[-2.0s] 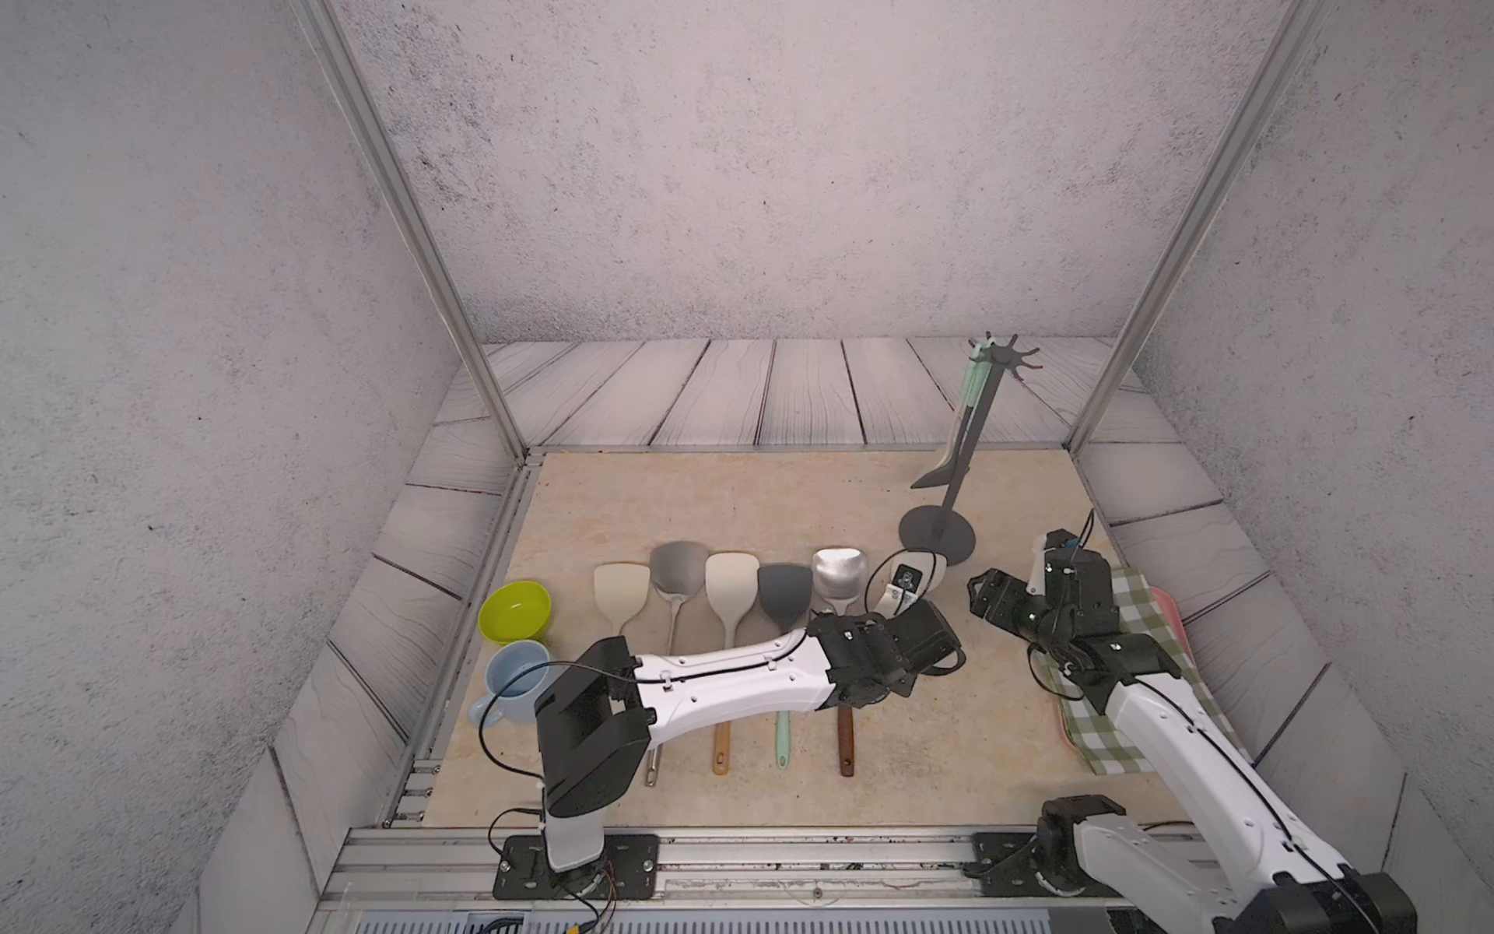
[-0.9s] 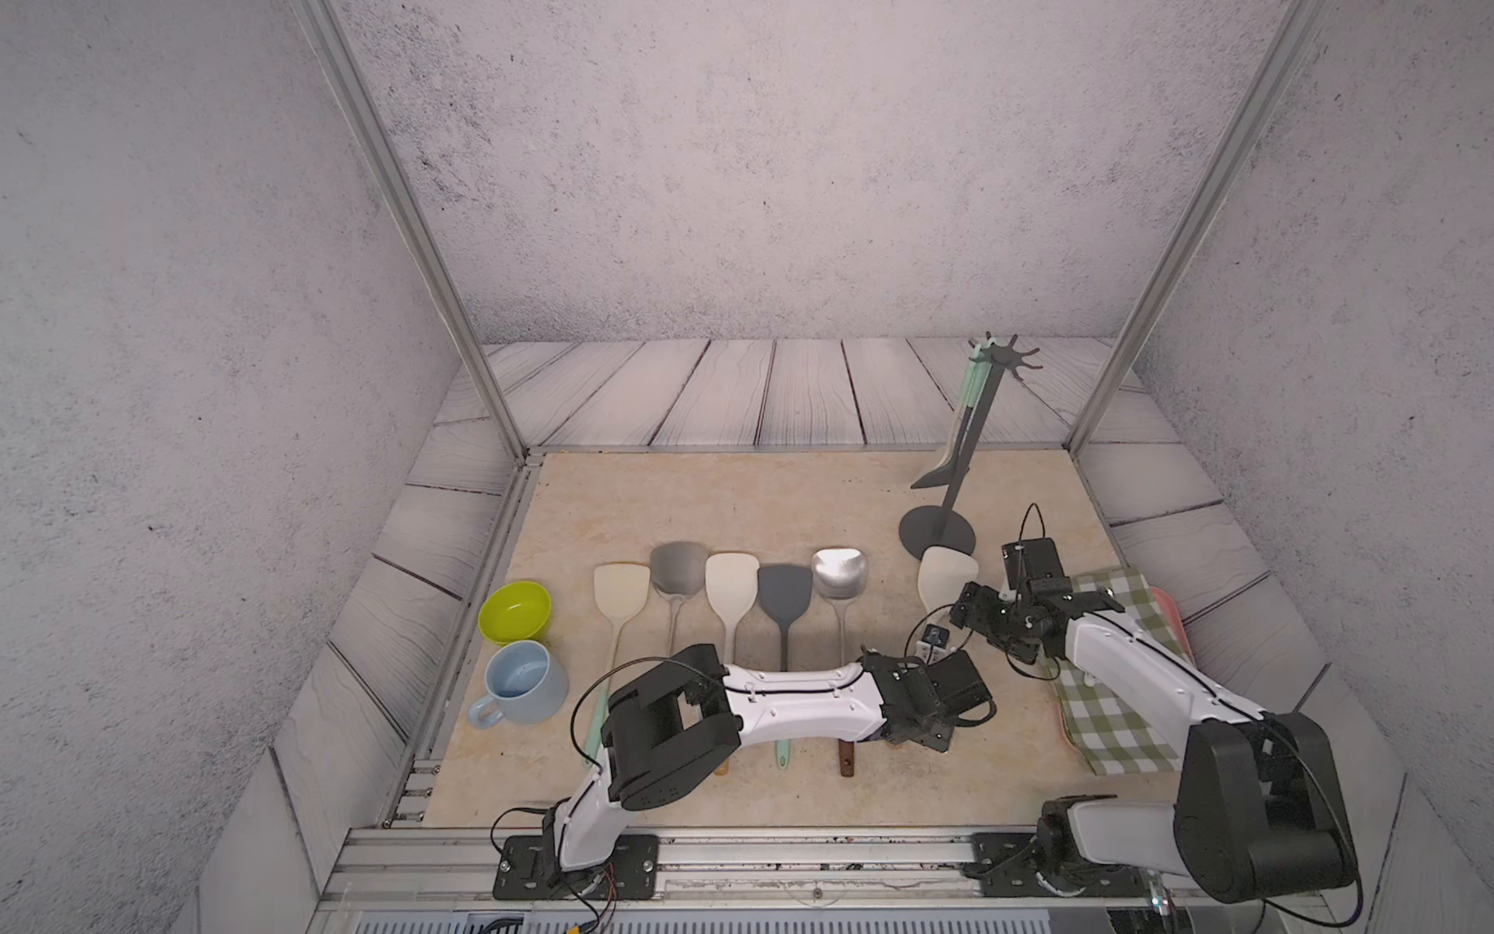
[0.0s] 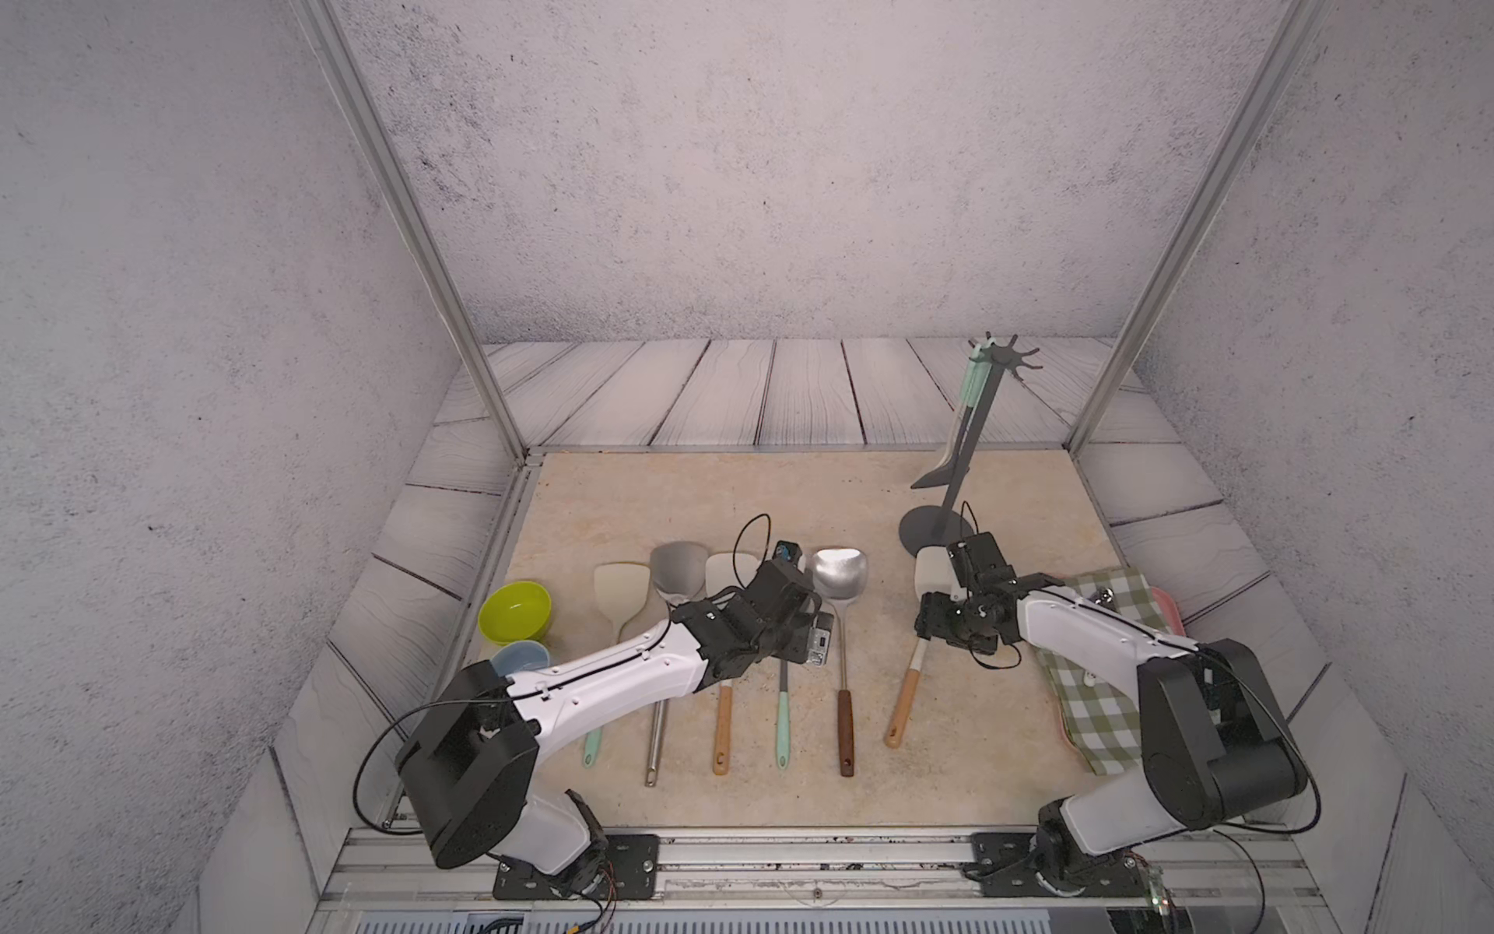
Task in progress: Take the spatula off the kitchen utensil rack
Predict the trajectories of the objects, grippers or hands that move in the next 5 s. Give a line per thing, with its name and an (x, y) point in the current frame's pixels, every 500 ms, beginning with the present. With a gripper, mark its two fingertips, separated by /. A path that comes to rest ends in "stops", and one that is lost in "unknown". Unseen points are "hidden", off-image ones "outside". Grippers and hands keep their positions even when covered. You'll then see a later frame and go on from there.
robot's left gripper: (769, 616)/(829, 631) (739, 603)/(797, 613) (740, 601)/(798, 611) (741, 602)/(799, 611) (742, 601)/(800, 611) (742, 601)/(800, 611) (742, 601)/(800, 612) (731, 606)/(787, 619) (736, 589)/(794, 603) (733, 592)/(790, 607) (778, 534)/(836, 551)
robot's right gripper: (918, 626)/(957, 637) (910, 637)/(938, 639) (914, 637)/(927, 638) (913, 640)/(922, 639) (900, 640)/(909, 640) (888, 639)/(905, 641) (887, 626)/(935, 629) (920, 629)/(979, 633) (916, 620)/(968, 621) (931, 569)/(972, 574) (948, 594)/(987, 606)

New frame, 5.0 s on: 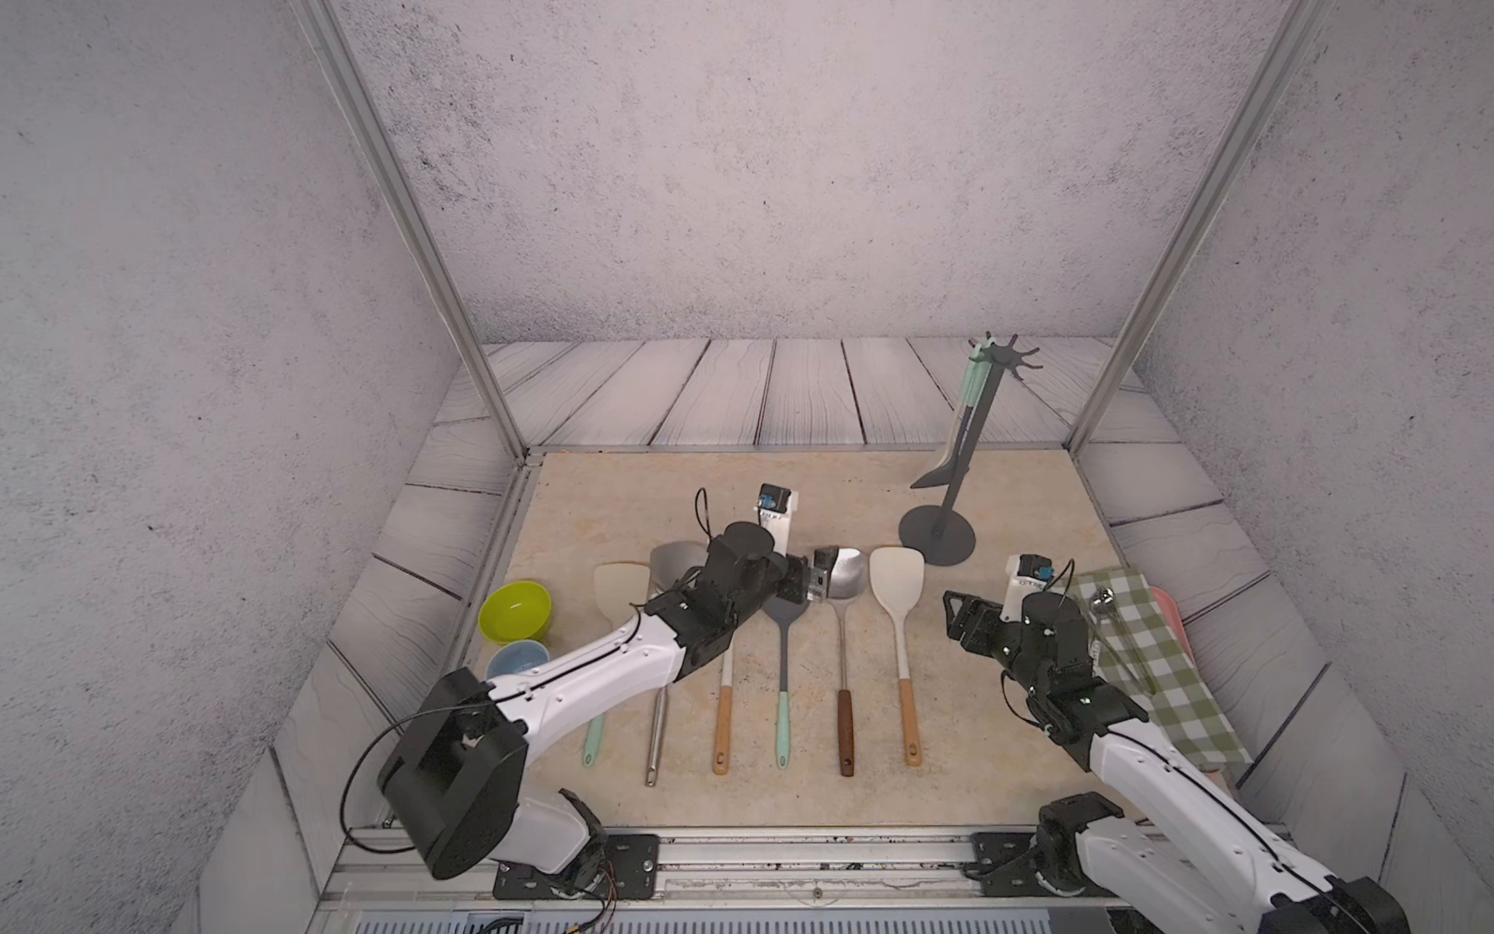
dark gray utensil rack: (964, 458) (964, 458) (964, 458) (964, 458) (964, 458) (964, 458) (964, 458) (958, 454) (927, 451) (890, 456) (869, 460)
beige spatula with mint handle: (957, 413) (957, 413) (957, 413) (957, 413) (957, 413) (957, 413) (957, 413) (955, 410) (929, 403) (882, 411) (853, 418)
gray spatula with mint handle: (959, 427) (959, 427) (959, 427) (959, 427) (959, 427) (959, 427) (959, 427) (958, 422) (927, 418) (885, 426) (860, 430)
robot's left gripper: (778, 534)/(836, 550) (873, 437)/(926, 464) (918, 401)/(955, 421) (932, 390)/(960, 405) (934, 397)/(958, 409) (864, 391)/(901, 406) (789, 411)/(827, 422) (778, 419)/(815, 429) stops
robot's right gripper: (948, 594)/(987, 606) (949, 589)/(987, 604) (949, 589)/(987, 605) (941, 596)/(977, 612) (938, 592)/(974, 608) (953, 564)/(986, 575) (962, 449)/(993, 453) (947, 423)/(958, 421) (924, 416)/(933, 414) (862, 433)/(870, 428) (843, 451)/(859, 438)

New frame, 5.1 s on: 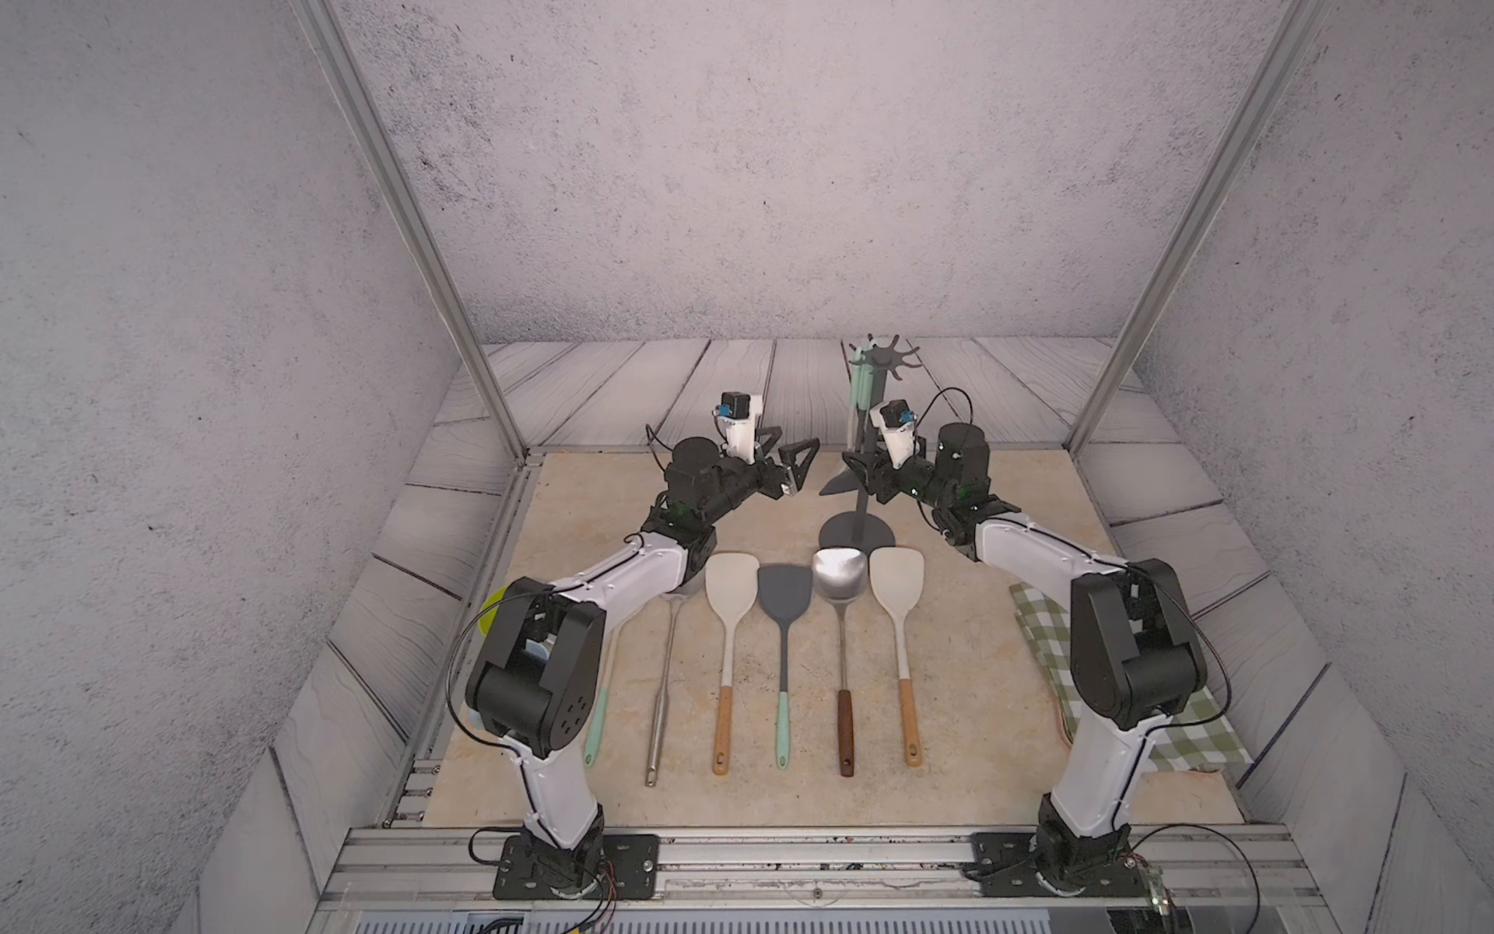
beige spatula with mint handle: (852, 418) (857, 420) (857, 420) (859, 420) (857, 420) (857, 420) (857, 419) (852, 417) (838, 416) (815, 430) (786, 467)
robot's left gripper: (780, 429)/(817, 441) (801, 412)/(836, 429) (829, 402)/(853, 415) (850, 414)/(868, 426) (851, 408)/(869, 418) (862, 413)/(873, 420) (866, 419)/(870, 422) (857, 418)/(861, 421) (844, 417)/(849, 419) (828, 405)/(833, 408) (796, 451)/(801, 455)
robot's right gripper: (841, 455)/(860, 440) (859, 467)/(894, 445) (898, 522)/(936, 518) (904, 555)/(939, 555) (901, 558)/(935, 559) stops

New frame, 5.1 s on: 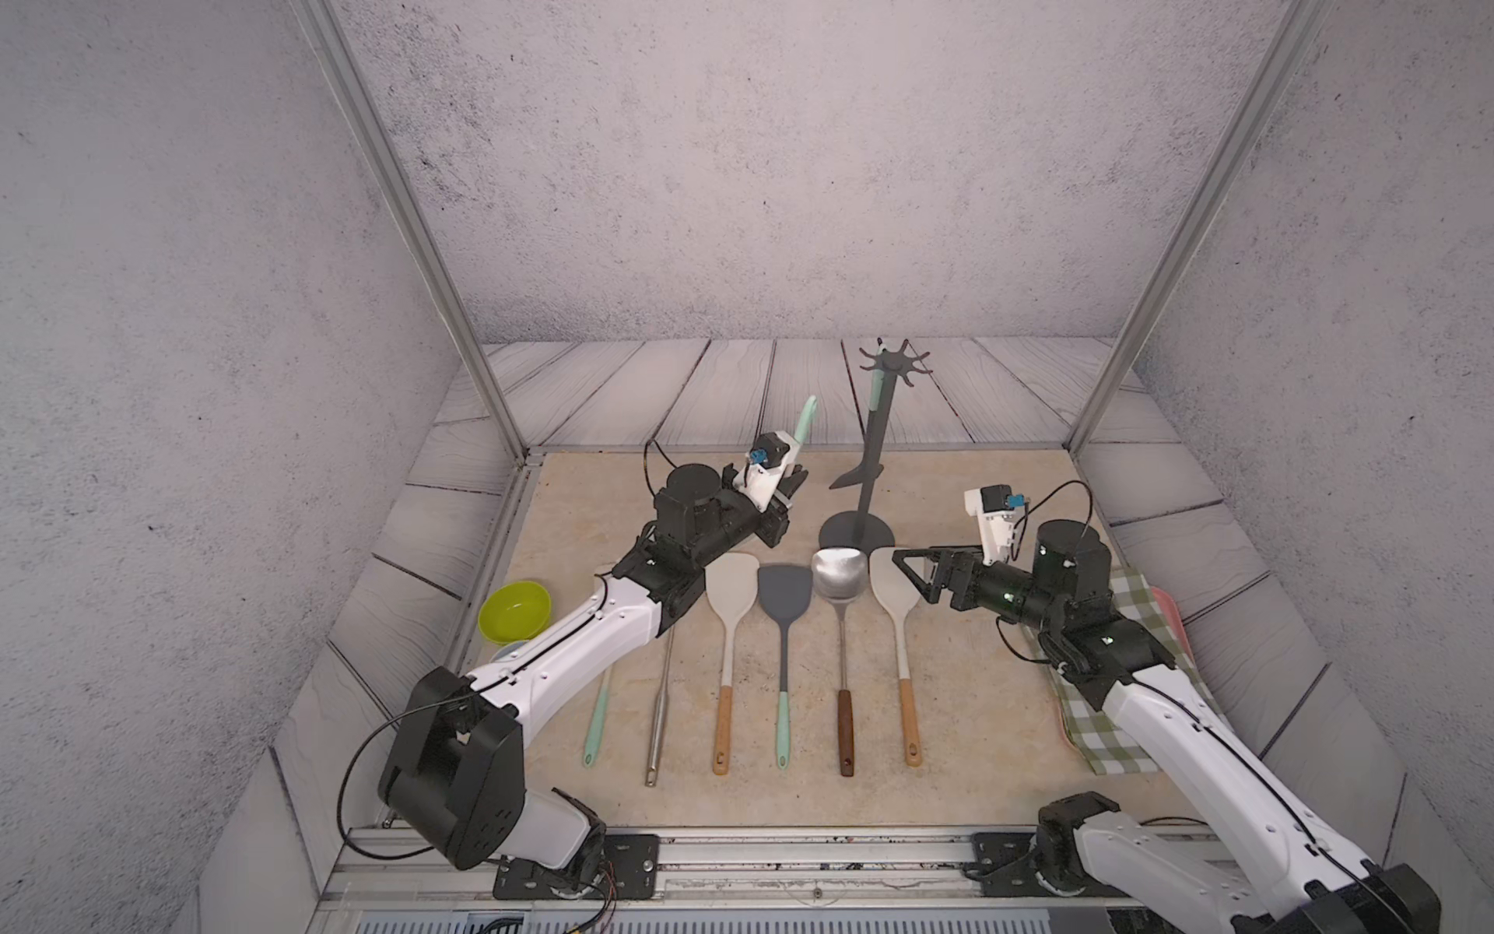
beige spatula with mint handle: (780, 474) (817, 539) (836, 565) (844, 571) (852, 574) (866, 574) (952, 558) (997, 562) (980, 595) (971, 616) (973, 621)
robot's left gripper: (801, 469)/(806, 473) (834, 537)/(837, 543) (847, 560)/(850, 566) (853, 569)/(855, 575) (856, 578)/(858, 584) (851, 551)/(870, 594) (826, 510)/(871, 568) (763, 559)/(820, 594) (750, 579)/(807, 611) stops
robot's right gripper: (895, 555)/(928, 553) (899, 561)/(921, 558) (888, 574)/(911, 567) (890, 559)/(906, 554) (884, 559)/(893, 557) (897, 559)/(905, 557) (982, 541)/(994, 539) (1022, 538)/(1036, 539) (996, 563)/(1008, 564) (991, 616)/(1022, 624) (961, 619)/(1000, 628)

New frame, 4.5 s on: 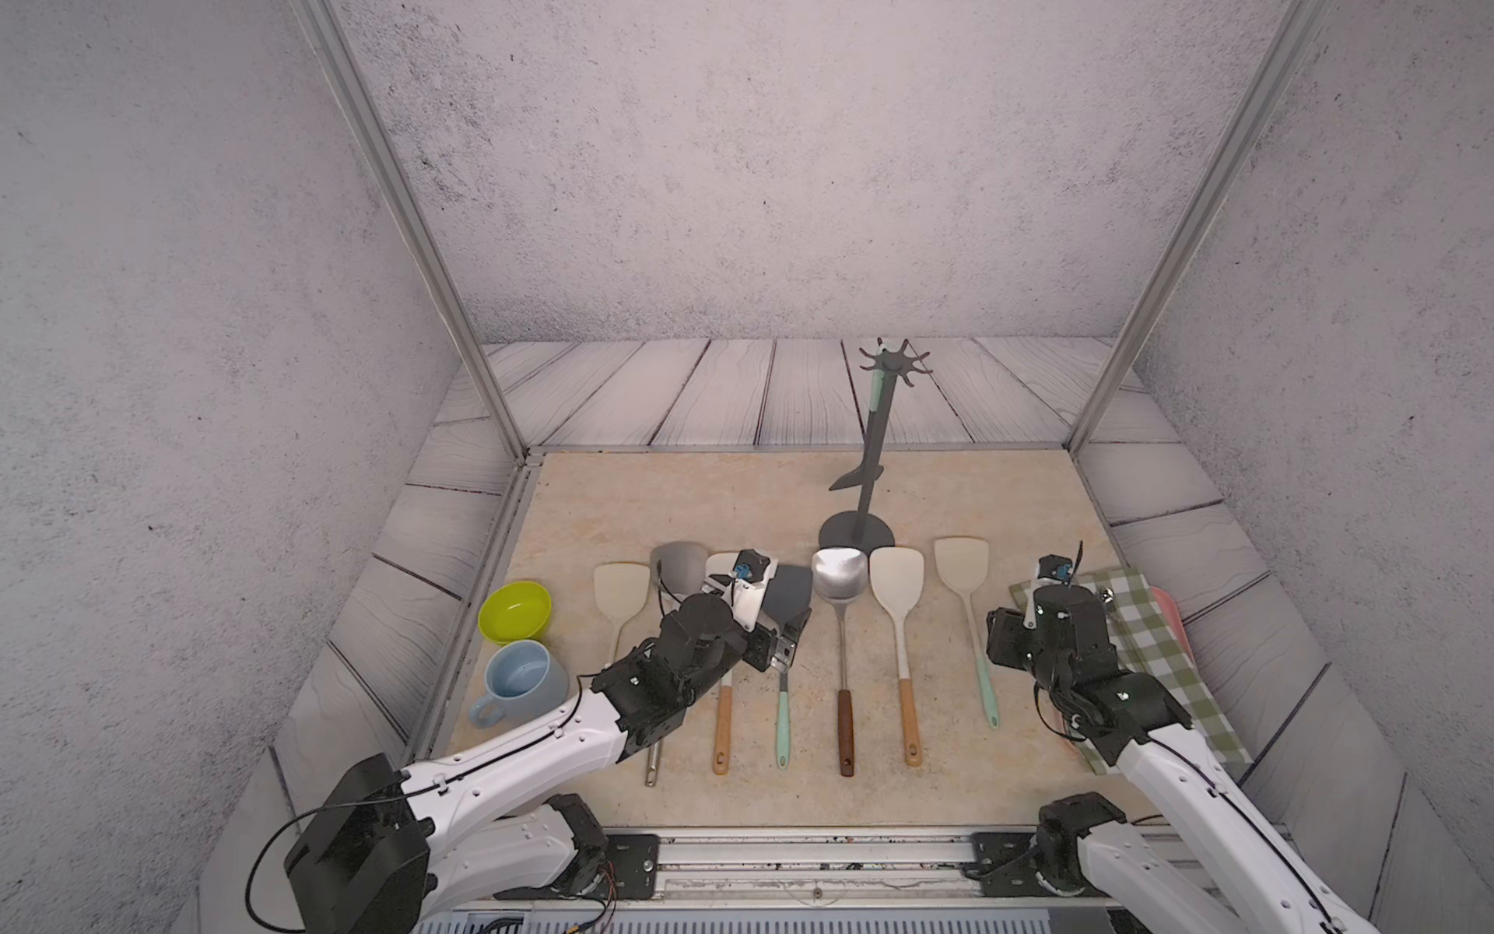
robot's left gripper: (752, 579)/(808, 612) (757, 585)/(812, 618) (757, 585)/(812, 617) (757, 584)/(812, 617) (757, 584)/(812, 617) (757, 584)/(812, 616) (757, 584)/(812, 617) (759, 584)/(813, 618) (750, 573)/(807, 609) (748, 574)/(804, 611) (740, 544)/(797, 571)
robot's right gripper: (991, 616)/(1022, 624) (961, 619)/(1000, 628) (957, 608)/(985, 616) (955, 613)/(978, 620) (958, 630)/(967, 630) (951, 632)/(958, 632) (951, 637)/(957, 637) (944, 643)/(968, 643) (946, 583)/(994, 586) (923, 605)/(973, 612) (923, 602)/(970, 606)

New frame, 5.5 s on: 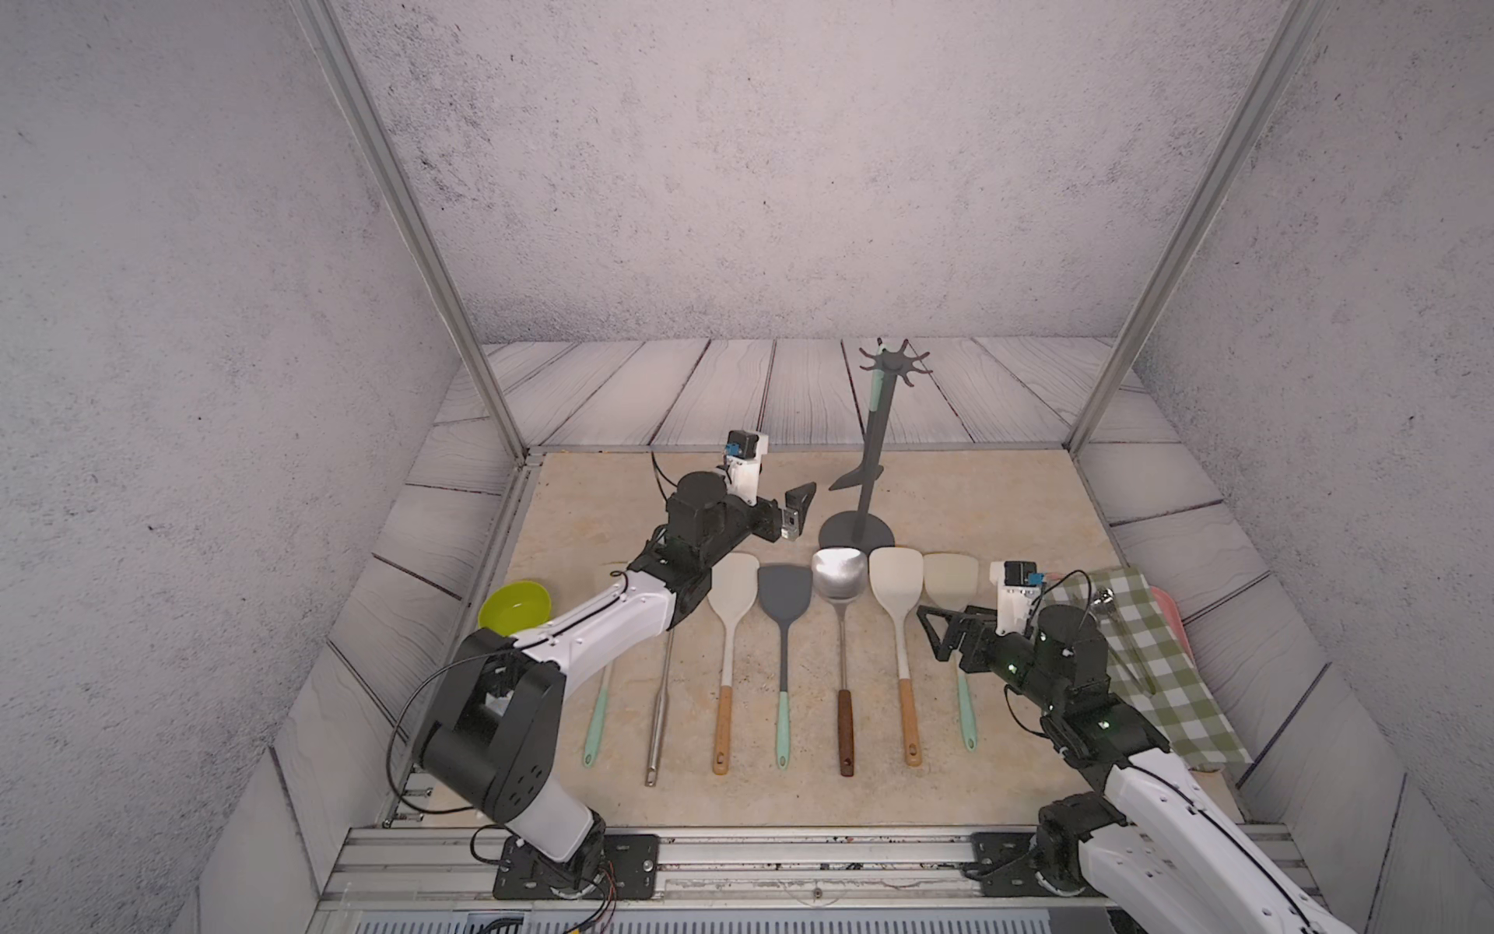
gray spatula with mint handle: (871, 430) (871, 430) (871, 430) (870, 428) (865, 418) (859, 409) (845, 401) (812, 402) (761, 444) (790, 536) (796, 570)
robot's left gripper: (761, 467)/(814, 486) (801, 405)/(832, 427) (833, 409)/(856, 431) (863, 413)/(883, 434) (872, 420)/(884, 432) (871, 425)/(873, 427) (859, 408)/(862, 412) (815, 399)/(819, 402) (764, 442)/(769, 445) (802, 544)/(806, 549) (804, 573)/(806, 578)
robot's right gripper: (921, 609)/(966, 611) (913, 611)/(957, 610) (905, 615)/(948, 614) (903, 614)/(945, 612) (900, 616)/(941, 614) (899, 617)/(940, 615) (899, 616)/(939, 614) (899, 616)/(939, 614) (898, 614)/(938, 615) (900, 587)/(943, 595) (919, 562)/(964, 570)

